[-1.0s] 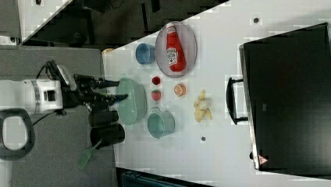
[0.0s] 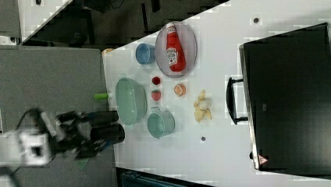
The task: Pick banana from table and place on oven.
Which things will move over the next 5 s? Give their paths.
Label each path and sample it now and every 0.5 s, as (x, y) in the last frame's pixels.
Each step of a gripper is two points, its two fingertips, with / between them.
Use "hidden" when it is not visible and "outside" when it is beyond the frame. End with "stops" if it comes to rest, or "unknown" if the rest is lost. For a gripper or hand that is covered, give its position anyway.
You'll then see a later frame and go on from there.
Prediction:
peeled plush banana: (202, 107) (202, 107) (202, 107) (202, 107) (203, 107) (201, 108) (194, 112) (200, 110) (207, 108) (213, 106) (271, 121)
black two-finger gripper: (93, 116)/(110, 143) (145, 105)/(159, 126) (179, 95)/(190, 112) (189, 100)/(201, 116) (196, 105)/(206, 116) (196, 108)/(203, 114) (189, 112)/(196, 118) (194, 111)/(201, 118) (199, 110)/(207, 117) (204, 108)/(213, 116) (260, 126)/(272, 136)

